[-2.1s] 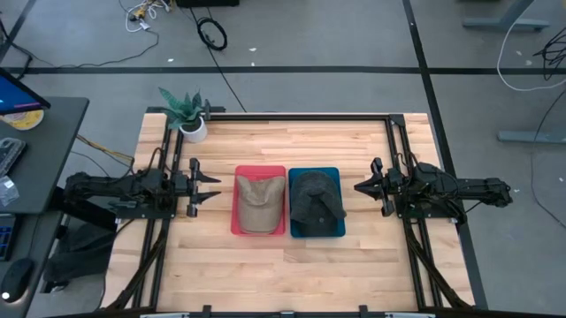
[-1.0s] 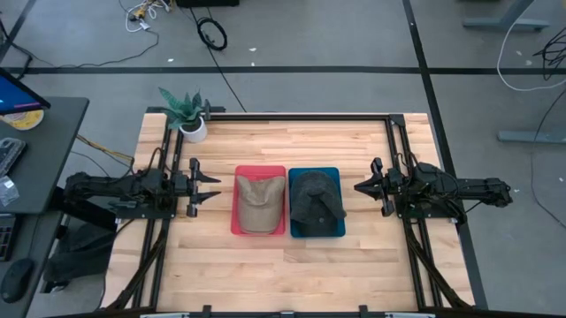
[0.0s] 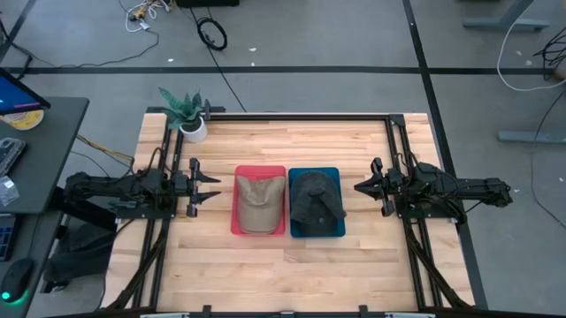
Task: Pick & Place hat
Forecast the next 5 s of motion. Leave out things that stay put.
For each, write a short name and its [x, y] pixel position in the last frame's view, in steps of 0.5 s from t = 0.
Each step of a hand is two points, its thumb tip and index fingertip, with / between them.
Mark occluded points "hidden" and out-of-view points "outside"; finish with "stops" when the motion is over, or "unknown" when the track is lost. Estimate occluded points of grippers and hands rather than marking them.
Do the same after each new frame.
human hand: outside outside outside outside outside [0, 306]/[4, 286] [0, 279]/[12, 263] [0, 283]/[4, 269] [0, 281]/[7, 268] stops

